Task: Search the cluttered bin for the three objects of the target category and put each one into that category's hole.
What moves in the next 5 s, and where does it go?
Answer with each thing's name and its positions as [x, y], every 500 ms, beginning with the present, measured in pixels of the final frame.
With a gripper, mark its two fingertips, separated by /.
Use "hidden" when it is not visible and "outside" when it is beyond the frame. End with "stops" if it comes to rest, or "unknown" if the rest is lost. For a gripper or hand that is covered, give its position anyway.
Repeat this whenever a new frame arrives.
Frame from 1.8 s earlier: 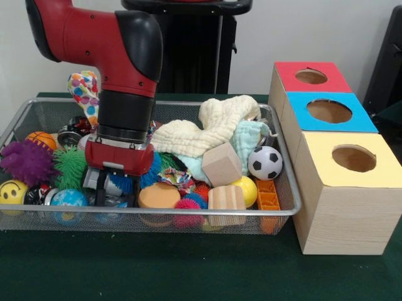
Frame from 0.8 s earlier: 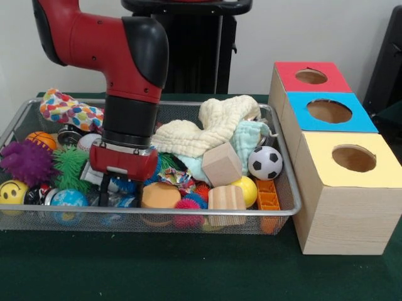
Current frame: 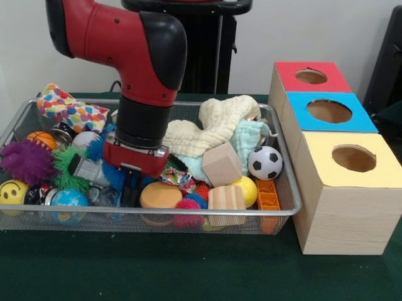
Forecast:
silver toy robot: [92, 171] [90, 172] [87, 175] [86, 175] stops
large blue spiky ball: [127, 171] [125, 174] [131, 178] [131, 180] [129, 180] stops
gripper: [126, 205]/[126, 205] [118, 205]/[118, 205] [99, 203]/[99, 203] [112, 203]/[89, 197] [121, 200]/[99, 194] [121, 199]/[99, 194] [120, 198]/[98, 193] [117, 195]/[95, 189] [112, 195]/[90, 189] [105, 199]/[84, 193] [104, 203]/[83, 197]

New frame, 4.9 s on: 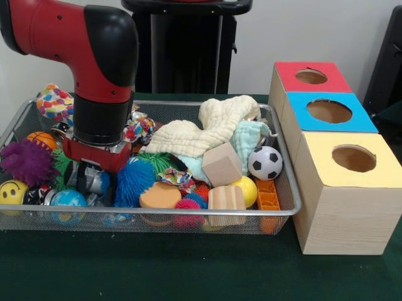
large blue spiky ball: [130, 182] [130, 182] [130, 183] [131, 183] [131, 183] [132, 181] [132, 180] [133, 176] [133, 174] [130, 177] [129, 177]
crushed clear plastic bottle: [111, 211] [111, 211] [110, 211] [108, 213] [108, 212] [109, 211] [108, 208] [106, 200] [109, 197] [112, 202] [112, 203]
gripper: [104, 203]/[83, 196] [104, 203]/[83, 197] [104, 204]/[83, 198] [98, 205]/[89, 202] [98, 204]/[88, 202] [99, 198]/[92, 196] [95, 186]/[95, 186] [99, 181]/[99, 181] [105, 160]/[105, 160] [120, 138]/[120, 138] [135, 118]/[135, 118]

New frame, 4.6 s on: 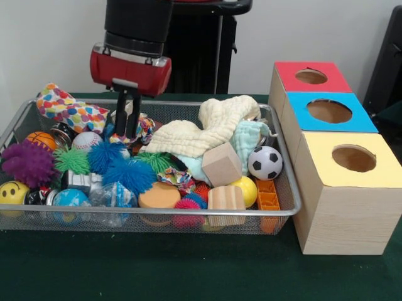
crushed clear plastic bottle: [112, 203] [112, 203] [112, 203] [112, 203] [112, 203] [112, 203] [112, 203] [112, 204] [112, 208] [111, 214] [111, 215]
gripper: [120, 138]/[120, 138] [135, 118]/[135, 118] [147, 125]/[121, 119] [138, 134]/[113, 128] [117, 153]/[96, 145] [105, 166]/[92, 156] [119, 165]/[108, 154] [126, 168]/[116, 157] [117, 180]/[109, 170] [121, 180]/[112, 170] [139, 166]/[128, 156]

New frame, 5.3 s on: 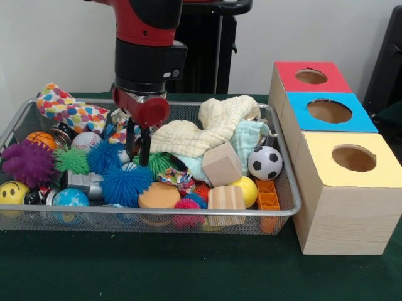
gripper: [139, 161]/[128, 151] [119, 175]/[109, 164] [103, 185]/[93, 173] [106, 188]/[96, 176] [112, 196]/[103, 184] [112, 203]/[103, 192] [112, 203]/[103, 191] [113, 202]/[104, 190] [123, 197]/[112, 185] [130, 194]/[117, 182] [104, 204]/[91, 192]

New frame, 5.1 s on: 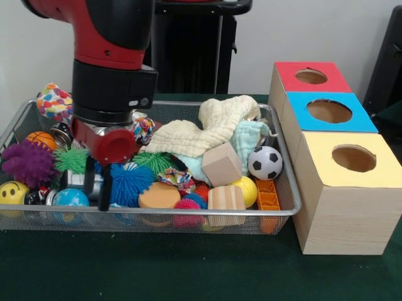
gripper: [93, 206]/[80, 193] [81, 206]/[70, 193] [86, 205]/[75, 192] [94, 206]/[84, 194] [106, 204]/[95, 192] [113, 202]/[102, 190] [115, 201]/[104, 190] [114, 202]/[104, 190] [114, 202]/[104, 190] [114, 202]/[103, 190] [112, 202]/[101, 189]

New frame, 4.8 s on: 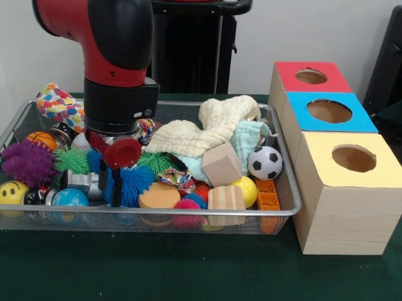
gripper: [112, 202]/[102, 190] [112, 202]/[101, 189] [110, 203]/[97, 190] [113, 203]/[100, 190] [112, 203]/[100, 189] [109, 187]/[97, 173] [110, 176]/[98, 161] [100, 185]/[89, 171] [86, 190]/[78, 176] [92, 188]/[83, 174] [107, 187]/[96, 174]

